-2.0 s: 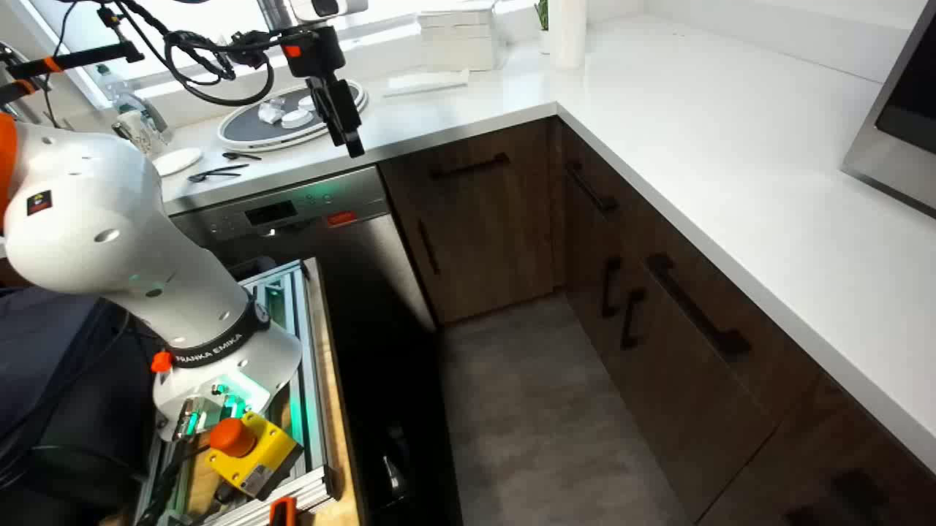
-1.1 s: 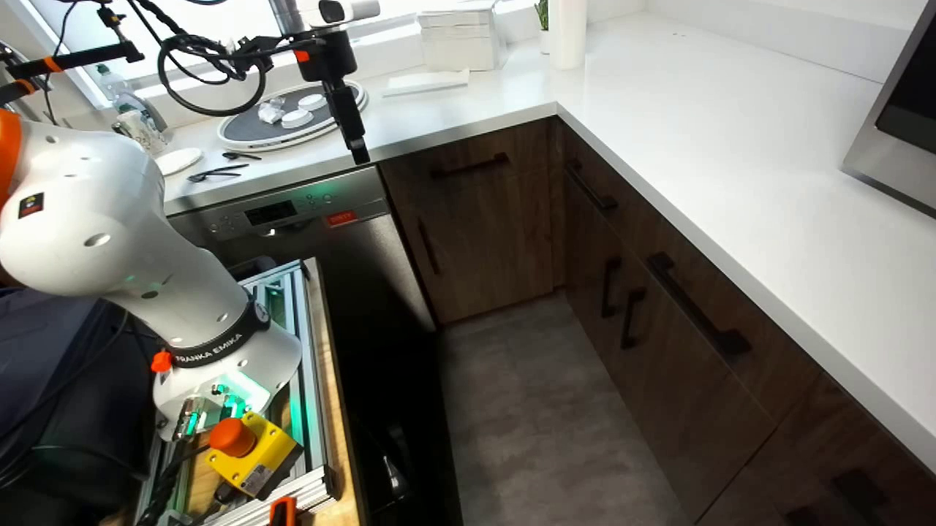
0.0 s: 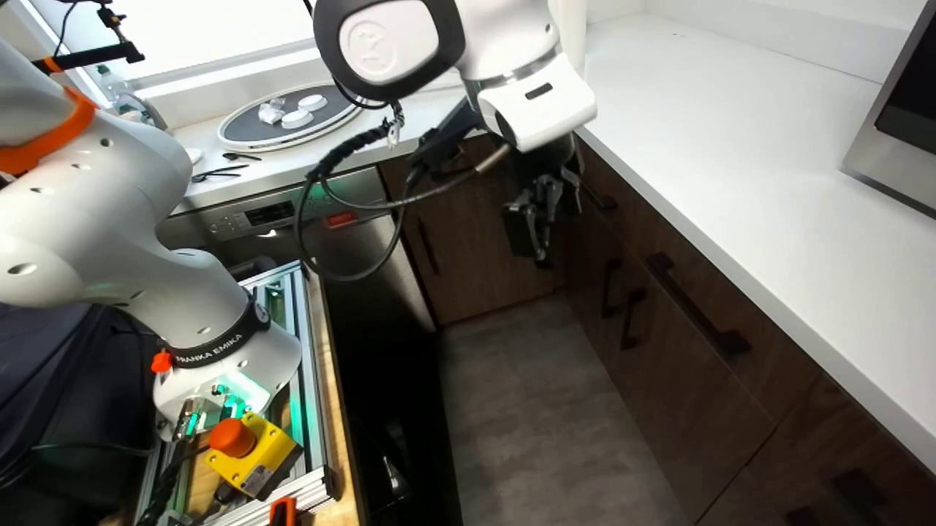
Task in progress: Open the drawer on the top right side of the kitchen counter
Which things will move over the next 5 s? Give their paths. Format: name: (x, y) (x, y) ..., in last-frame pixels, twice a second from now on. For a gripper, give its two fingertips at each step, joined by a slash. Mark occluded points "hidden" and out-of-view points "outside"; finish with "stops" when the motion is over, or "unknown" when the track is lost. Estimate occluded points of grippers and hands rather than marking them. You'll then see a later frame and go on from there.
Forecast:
gripper: (547, 264)/(571, 215) (578, 299)/(609, 246) (628, 339)/(677, 289) (724, 406)/(790, 364) (765, 477)/(842, 438) (773, 488)/(854, 448) outside outside/(894, 513) outside/(911, 524) outside outside

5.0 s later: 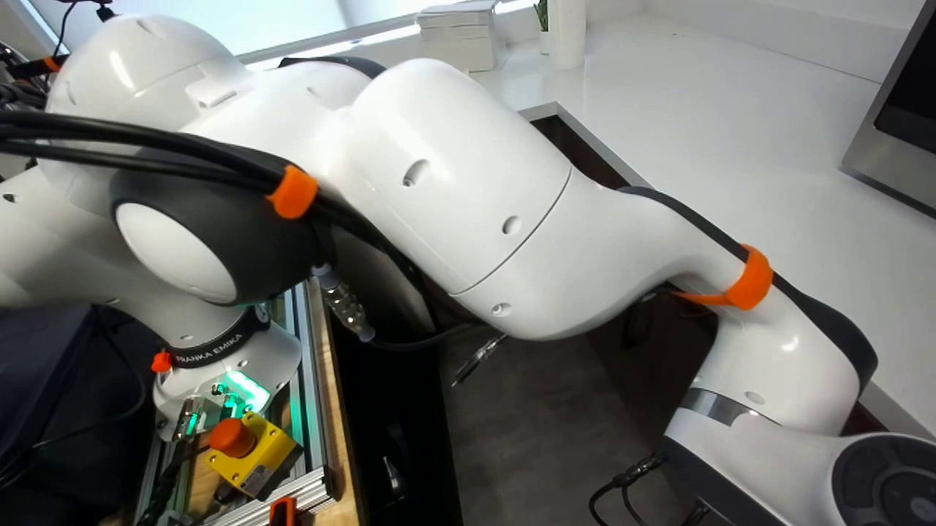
dark wood drawer with white interior: hidden hidden hidden (863, 473) hidden hidden (845, 482) stops
gripper: outside outside outside outside outside outside/(913, 504) outside/(913, 491) outside/(905, 438) (923, 456)/(894, 373) (892, 468)/(877, 448) (876, 491)/(875, 490)

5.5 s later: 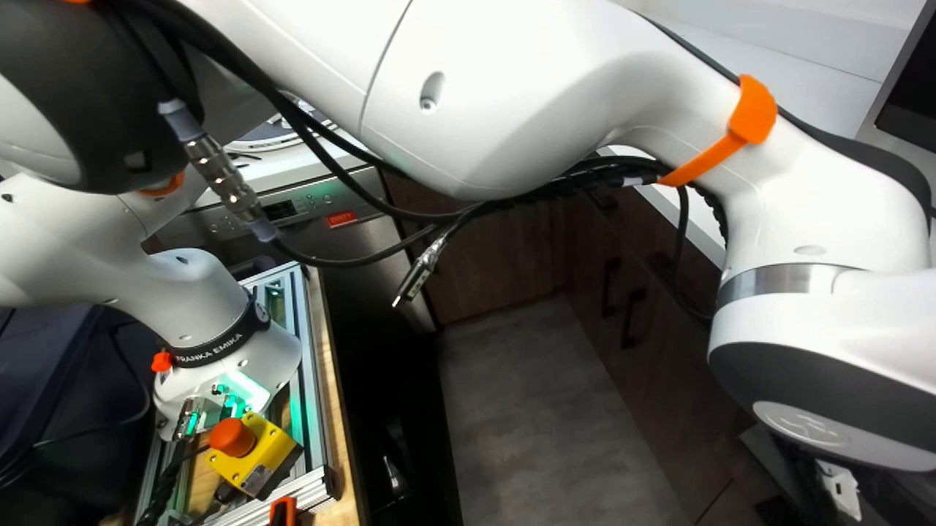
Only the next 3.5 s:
dark wood drawer with white interior: (839, 485) (828, 485) (807, 488) (785, 489) stops
gripper: (860, 500)/(859, 499) (816, 523)/(815, 522) outside outside outside/(714, 518) (771, 374)/(754, 324) (669, 254)/(651, 211) (574, 198)/(559, 161)

